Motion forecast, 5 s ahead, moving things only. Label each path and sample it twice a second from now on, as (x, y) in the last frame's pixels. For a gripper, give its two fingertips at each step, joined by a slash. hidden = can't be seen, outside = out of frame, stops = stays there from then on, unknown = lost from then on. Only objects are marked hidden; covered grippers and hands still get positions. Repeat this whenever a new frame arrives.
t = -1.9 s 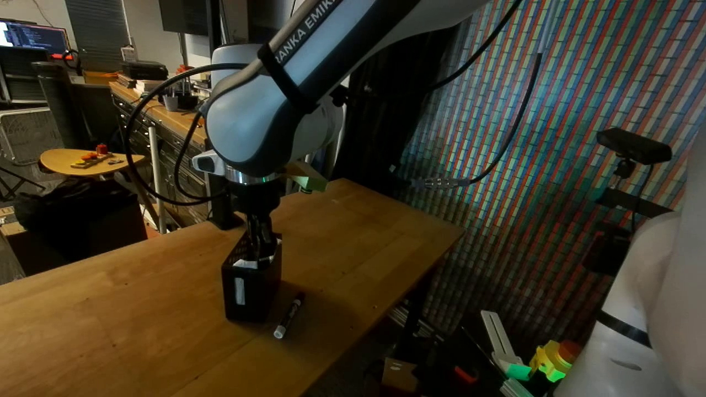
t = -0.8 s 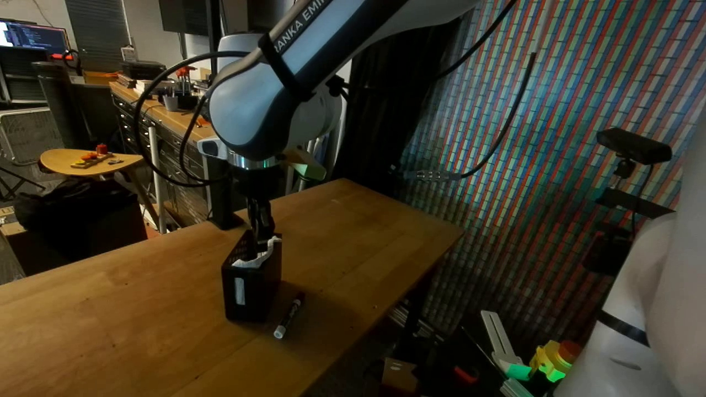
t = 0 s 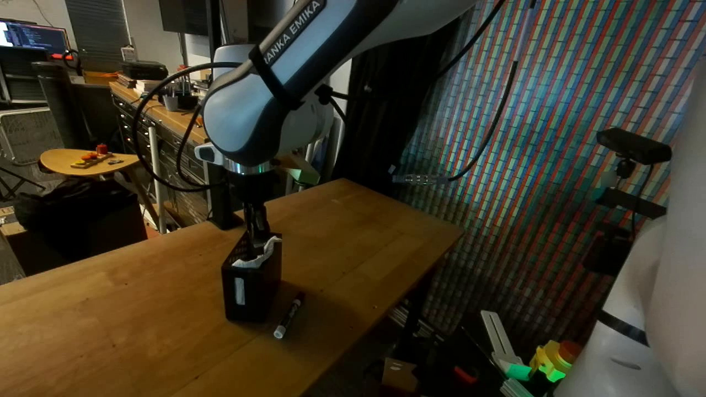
gripper: (258, 250)/(259, 253) (257, 259)/(258, 262) (256, 268)/(257, 272) (251, 277)/(252, 281) (252, 277)/(253, 281) (257, 259)/(257, 263) (264, 241)/(265, 245) (258, 253)/(259, 259) (256, 258)/(258, 265) (255, 261)/(258, 269) (257, 267)/(259, 275)

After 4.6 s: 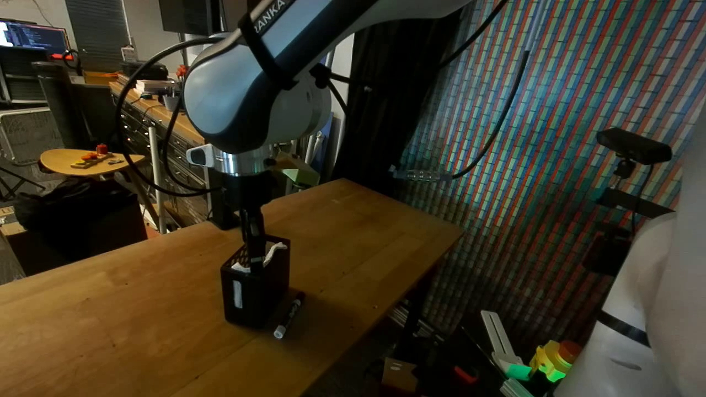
white cloth: (255, 272) (255, 272) (255, 272) (255, 272) (254, 272) (254, 271) (253, 273) (251, 279) (246, 285) stops
gripper: (256, 262)/(258, 270) (257, 267)/(259, 275) (256, 267)/(258, 274) (256, 269)/(256, 272) (253, 266)/(253, 269) (253, 259)/(254, 262) (260, 263)/(261, 265) (260, 275)/(260, 277) (246, 294)/(246, 296) (244, 294)/(244, 297) (246, 281)/(245, 285)

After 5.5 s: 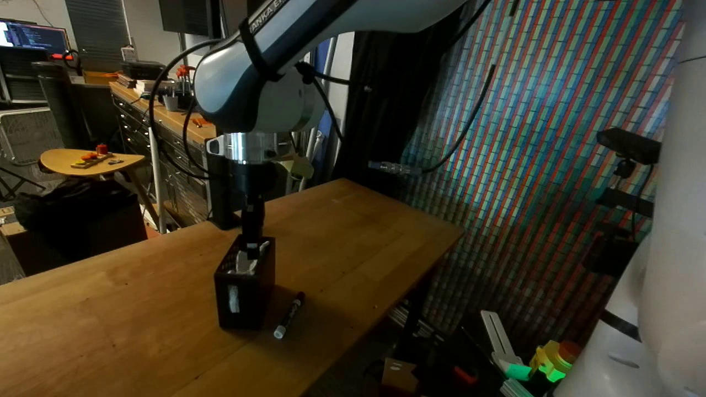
gripper: (257, 246)/(255, 259) (284, 196)/(279, 213) (279, 188)/(272, 203) (256, 207)/(250, 218) (256, 223)/(253, 227) (259, 242)/(257, 245) (263, 247)/(261, 250) (262, 253)/(261, 256) (255, 269)/(254, 272) (246, 279)/(244, 282) (244, 279)/(242, 282)

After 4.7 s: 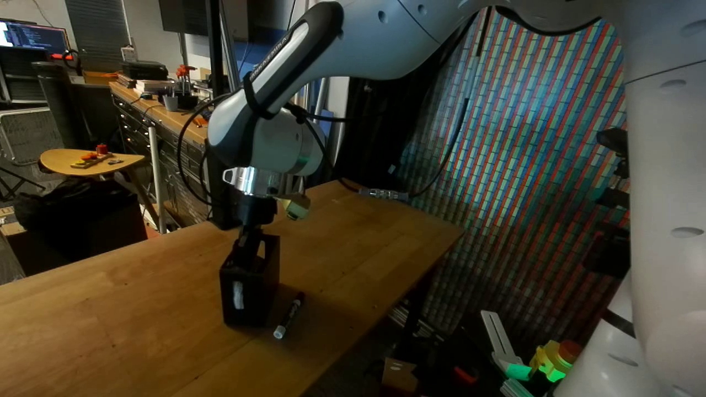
gripper: (244, 279)/(242, 282) (244, 280)/(242, 283) (241, 256)/(240, 261) (251, 201)/(248, 206) (239, 187)/(230, 193) (217, 207)/(211, 212) (231, 217)/(228, 220) (249, 228)/(248, 232) (248, 263)/(248, 266) (253, 281)/(254, 285) (252, 290)/(252, 293)

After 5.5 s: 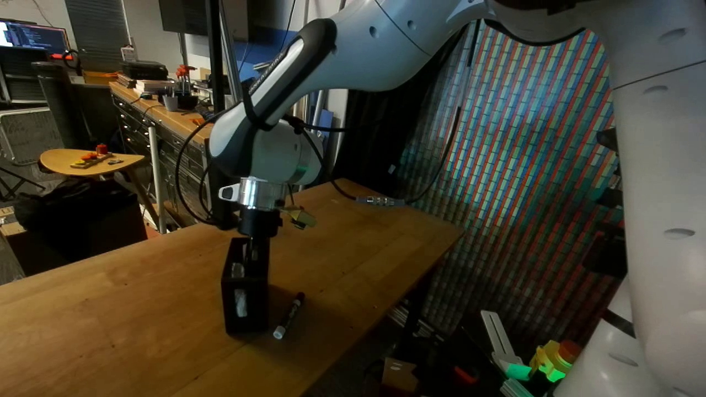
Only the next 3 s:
gripper: (250, 296)/(250, 299) (246, 303)/(246, 306) (247, 300)/(247, 303) (243, 278)/(243, 281) (234, 214)/(232, 216) (239, 142)/(236, 145) (238, 133)/(227, 139)

